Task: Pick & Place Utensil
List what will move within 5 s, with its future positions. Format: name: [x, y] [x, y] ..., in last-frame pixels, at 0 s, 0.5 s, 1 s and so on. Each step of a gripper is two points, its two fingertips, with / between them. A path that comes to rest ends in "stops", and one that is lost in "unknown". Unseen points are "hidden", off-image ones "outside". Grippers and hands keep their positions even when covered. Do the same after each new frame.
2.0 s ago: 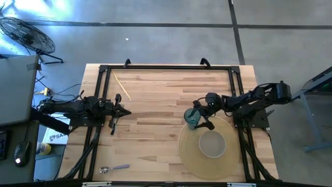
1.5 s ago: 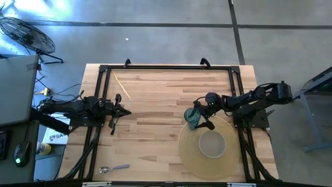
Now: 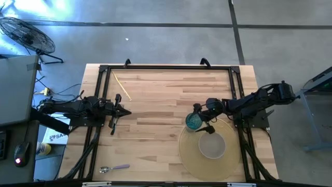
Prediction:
robot's left gripper: [131, 114]/[131, 114] [131, 113]/[131, 114] [131, 114]/[131, 114] [131, 114]/[131, 114] [131, 114]/[131, 114] [131, 114]/[131, 114] [131, 114]/[131, 114] [131, 113]/[131, 113] [126, 106]/[126, 106] [130, 105]/[130, 105] [128, 103]/[129, 107]
robot's right gripper: [195, 132]/[188, 120] [197, 132]/[190, 120] [200, 131]/[194, 118] [201, 129]/[197, 117] [208, 125]/[210, 115] [213, 97]/[220, 87] [192, 79]/[201, 67] [172, 83]/[180, 71] [169, 98]/[174, 86] [168, 105]/[171, 92] [168, 103]/[171, 91]

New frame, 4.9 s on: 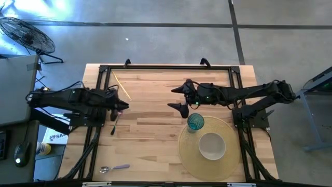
iridescent metal fork: [117, 122] [117, 122] [117, 122] [117, 122] [117, 122] [117, 122] [118, 121] [127, 114] [142, 107] [147, 105] [149, 106]
robot's left gripper: [129, 104]/[129, 106] [127, 100]/[130, 105] [117, 106]/[123, 111] [117, 110]/[124, 115] [117, 114]/[123, 118] [120, 114]/[123, 116] [123, 113]/[123, 113] [130, 109]/[130, 109] [145, 103]/[145, 103] [148, 101]/[148, 101] [150, 100]/[150, 100]
robot's right gripper: [168, 104]/[171, 91] [168, 102]/[172, 90] [168, 102]/[172, 90] [168, 102]/[171, 90] [168, 103]/[171, 90] [168, 103]/[171, 90] [168, 103]/[171, 90] [167, 102]/[170, 89] [164, 106]/[166, 91] [166, 140]/[159, 124] [153, 134]/[150, 120]

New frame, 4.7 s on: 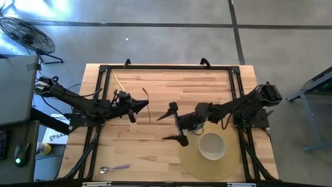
iridescent metal fork: [148, 105] [149, 107] [152, 108] [154, 109] [156, 110] [160, 112] [164, 115] [188, 136] [211, 156] stops
robot's left gripper: [148, 101]/[148, 101] [152, 103]/[152, 103] [153, 106]/[153, 106] [155, 105]/[155, 105] [158, 107]/[158, 107] [158, 109]/[158, 109] [153, 101]/[154, 104] [150, 100]/[152, 104] [149, 99]/[152, 102] stops
robot's right gripper: [162, 139]/[157, 121] [153, 129]/[148, 119] [151, 138]/[144, 132] [154, 131]/[150, 128] [153, 130]/[151, 129] [152, 130]/[152, 130] [154, 134]/[154, 134] [182, 156]/[182, 156] [207, 167]/[207, 167] [207, 162]/[207, 162] [204, 165]/[204, 165]

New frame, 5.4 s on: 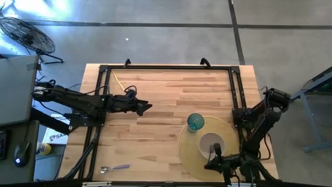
purple-handled spoon: [115, 168] [115, 168] [115, 168] [115, 168] [115, 168] hidden hidden hidden hidden hidden [134, 162]
robot's left gripper: [149, 102]/[152, 105] [149, 101]/[153, 104] [149, 101]/[153, 104] [150, 110]/[153, 115] [141, 151]/[139, 160] [124, 169]/[125, 180] [112, 161]/[115, 171] [113, 161]/[114, 168] [114, 163]/[115, 165] [120, 161]/[120, 162] [140, 162]/[140, 164]
robot's right gripper: [205, 168]/[205, 168] [206, 170]/[205, 169] [207, 173]/[205, 169] [214, 178]/[211, 172] [217, 158]/[215, 151] [211, 150]/[209, 143] [203, 142]/[203, 136] [201, 142]/[201, 136] [201, 142]/[201, 136] [201, 143]/[200, 137] [198, 149]/[196, 143]

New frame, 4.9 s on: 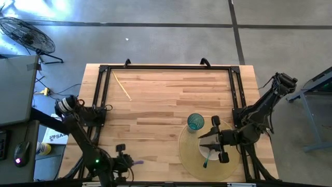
purple-handled spoon: [129, 164] [158, 156] [175, 149] [179, 137] [178, 130] [176, 125] [190, 128] [204, 131] [213, 135] [217, 140] [215, 141]
robot's left gripper: [135, 162]/[135, 163] [164, 156]/[164, 158] [182, 149]/[181, 151] [186, 134]/[187, 136] [183, 124]/[184, 126] [182, 116]/[183, 118] [182, 118]/[183, 121] [166, 134]/[168, 143] [156, 146]/[157, 156] [157, 143]/[158, 153] [157, 143]/[158, 153]
robot's right gripper: [200, 145]/[198, 139] [196, 159]/[193, 153] [206, 163]/[204, 157] [197, 137]/[198, 131] [188, 127]/[190, 120] [184, 119]/[186, 113] [185, 114]/[186, 113] [203, 120]/[203, 119] [216, 133]/[216, 132] [215, 136]/[214, 135] [211, 136]/[211, 135]

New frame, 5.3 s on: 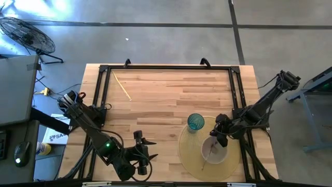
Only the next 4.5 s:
yellow straw: [122, 86] [122, 86] [122, 86] [122, 86] [122, 86] [122, 86] [122, 86] [132, 93] [147, 103] [172, 116]
robot's left gripper: [157, 143]/[158, 153] [157, 143]/[158, 153] [157, 143]/[158, 153] [148, 122]/[153, 129] [125, 98]/[132, 100] [125, 90]/[132, 90] [124, 95]/[129, 94] [129, 97]/[129, 97] [143, 106]/[143, 106] [158, 117]/[158, 118]
robot's right gripper: [210, 134]/[210, 133] [208, 131]/[208, 130] [207, 129]/[208, 127] [211, 120]/[211, 119] [214, 126]/[214, 126] [212, 138]/[212, 137] [212, 138]/[212, 137] [211, 140]/[211, 139] stops

